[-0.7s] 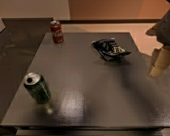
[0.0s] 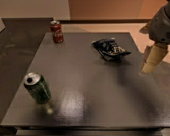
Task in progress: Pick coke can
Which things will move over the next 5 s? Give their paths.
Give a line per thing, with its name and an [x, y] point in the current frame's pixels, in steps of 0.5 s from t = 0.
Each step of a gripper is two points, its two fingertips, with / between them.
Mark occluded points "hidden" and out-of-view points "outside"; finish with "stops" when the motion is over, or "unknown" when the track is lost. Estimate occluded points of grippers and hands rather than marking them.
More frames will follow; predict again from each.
robot gripper: [143, 74]/[140, 31] [128, 65]/[129, 27] [113, 57]/[117, 23] [98, 49]/[107, 20] [87, 45]/[99, 19] [78, 42]/[91, 19] [71, 42]/[83, 21] [62, 40]/[75, 21] [55, 38]/[69, 20] [50, 36]/[64, 19] [47, 36]/[61, 20]

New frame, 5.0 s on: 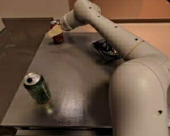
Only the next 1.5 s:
red coke can: [57, 32] [57, 31] [58, 29] [59, 25]
robot gripper: [47, 36]/[61, 20] [49, 33]/[57, 25] [51, 30]/[56, 24] [52, 26]/[57, 20]

